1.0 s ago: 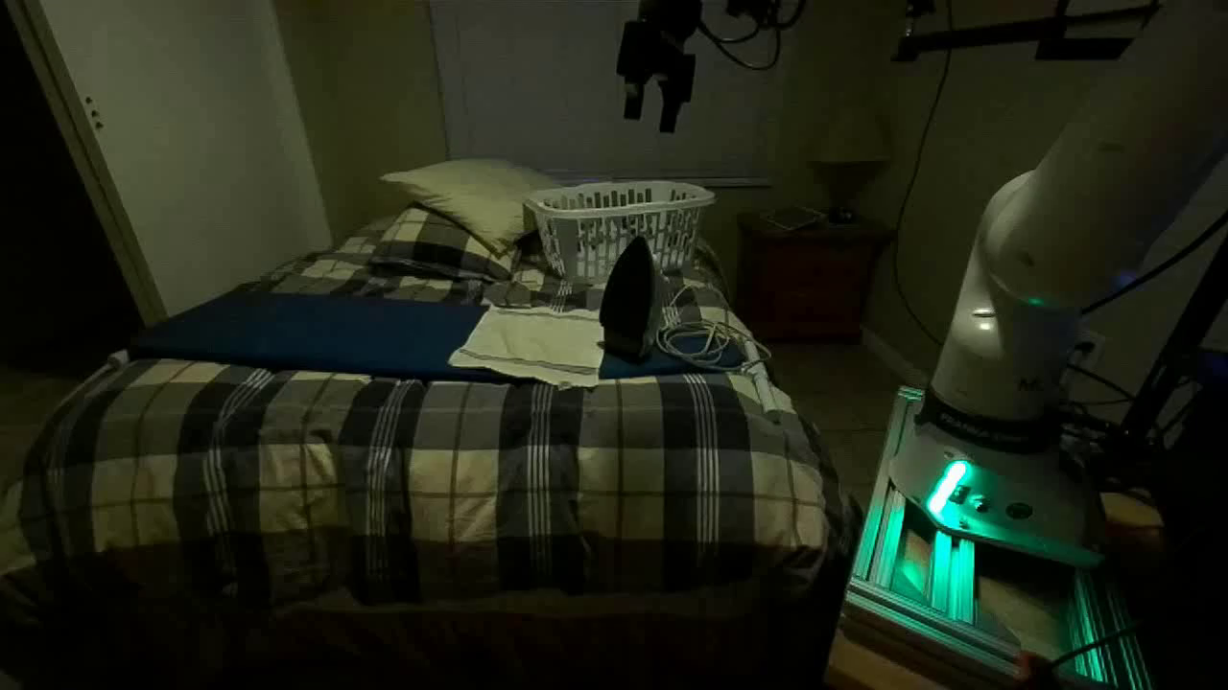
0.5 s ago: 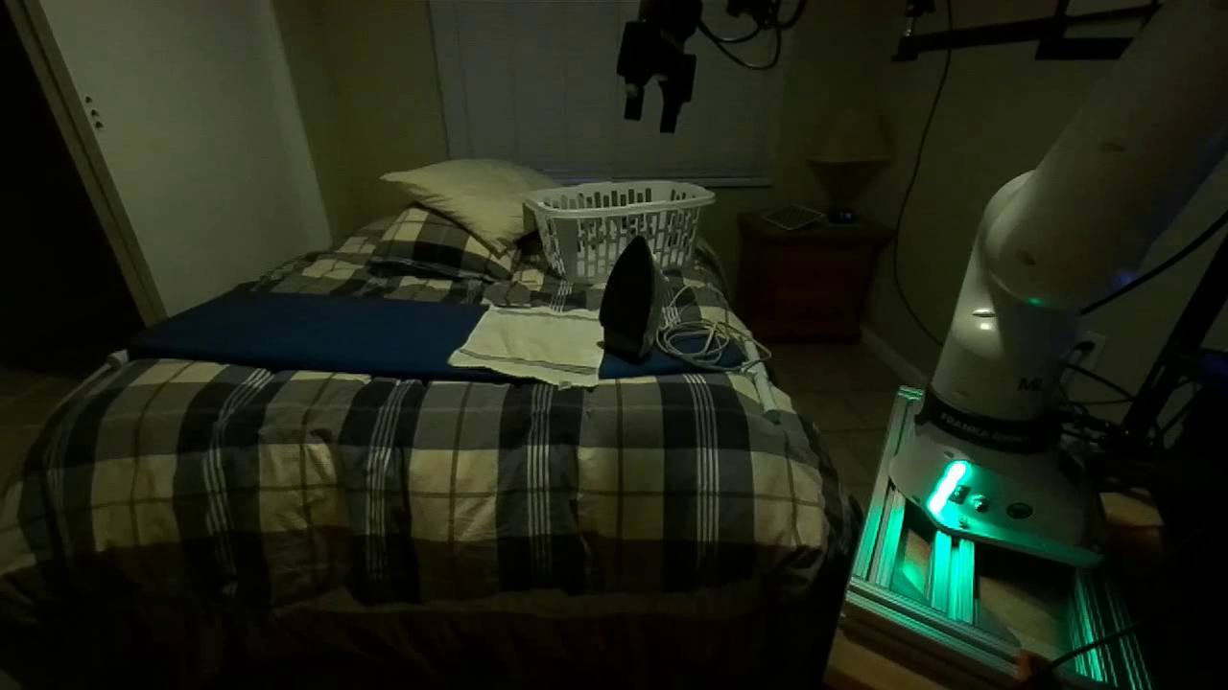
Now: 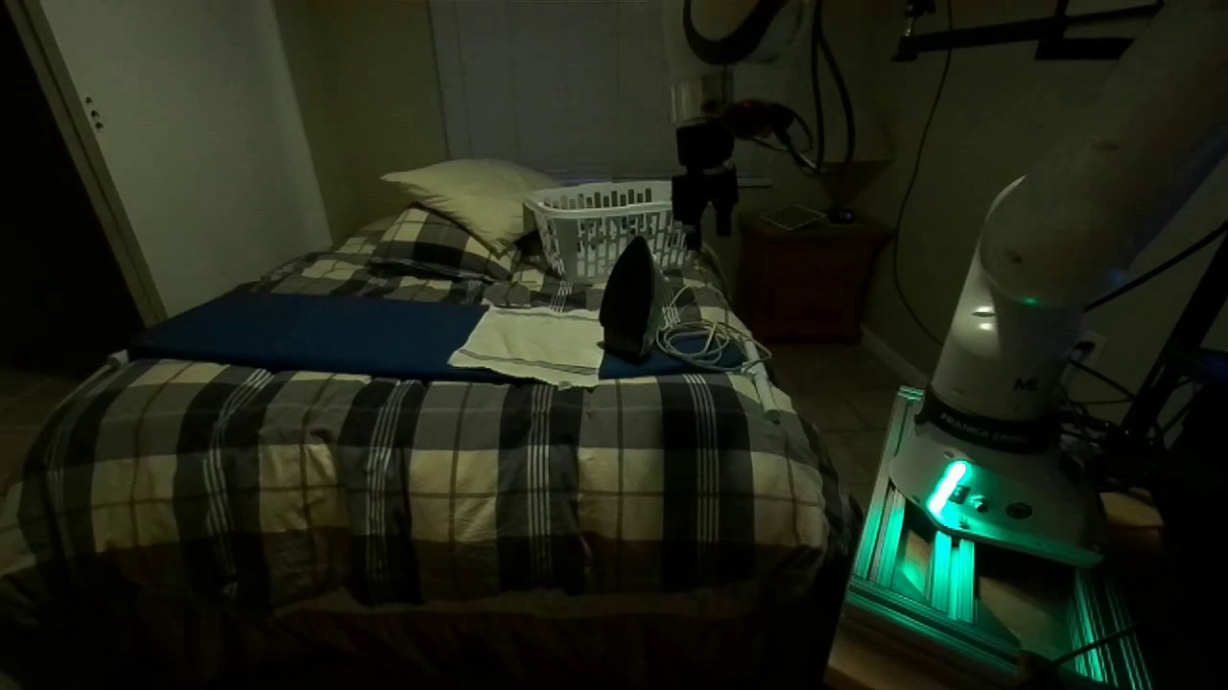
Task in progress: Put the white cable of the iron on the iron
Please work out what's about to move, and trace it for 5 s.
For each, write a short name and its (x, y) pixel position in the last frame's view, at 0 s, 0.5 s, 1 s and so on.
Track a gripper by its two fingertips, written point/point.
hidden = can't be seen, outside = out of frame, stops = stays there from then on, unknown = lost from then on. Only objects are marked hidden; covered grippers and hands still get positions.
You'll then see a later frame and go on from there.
gripper: (722, 232)/(694, 244) (734, 264)/(718, 288) (732, 274)/(717, 297) (718, 283)/(708, 306) (703, 303)/(692, 324) (687, 322)/(675, 340) (684, 339)/(670, 355) (679, 351)/(669, 362) (676, 353)/(674, 355) (677, 353)/(675, 354) (690, 334)/(688, 336)

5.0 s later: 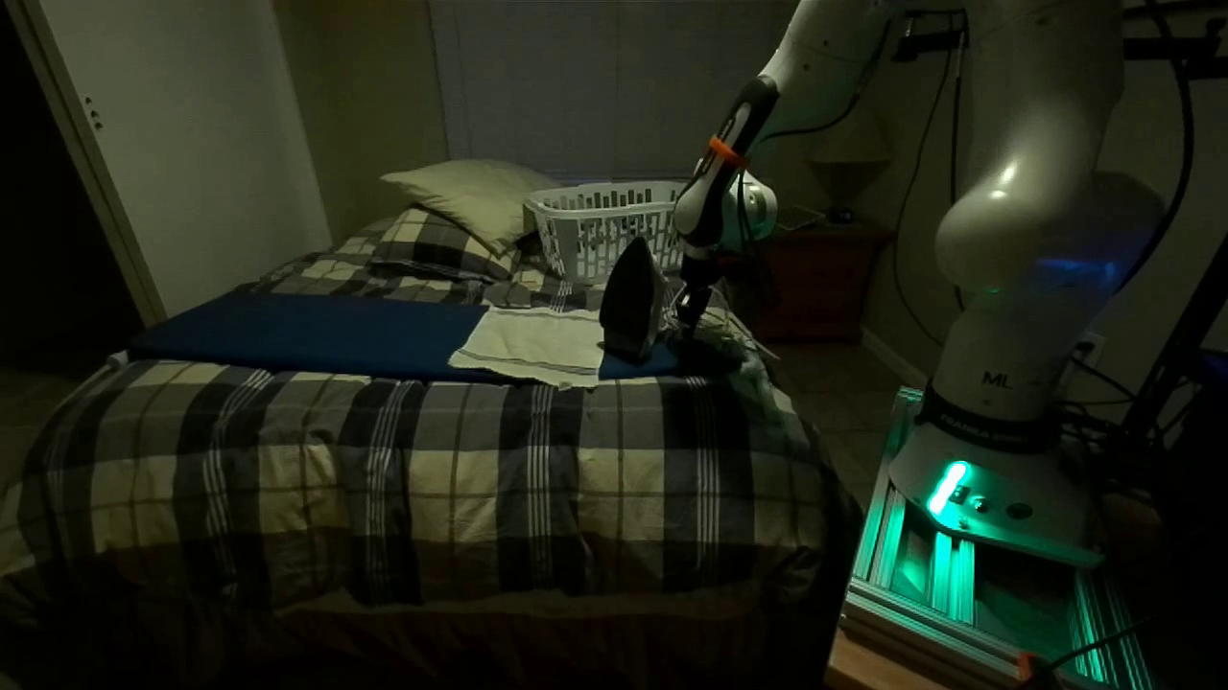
white iron cable: (716, 333) (719, 313) (706, 289) (685, 265) (671, 257) (673, 266) (661, 276) (650, 286) stops
gripper: (690, 334)/(688, 336) (708, 298)/(706, 300) (694, 260)/(692, 262) (672, 233)/(671, 235) (654, 221)/(652, 223) (649, 234)/(648, 236) (644, 250)/(643, 254) (633, 239)/(633, 256) (631, 201)/(628, 226) (664, 150)/(646, 171) (690, 135)/(662, 152)

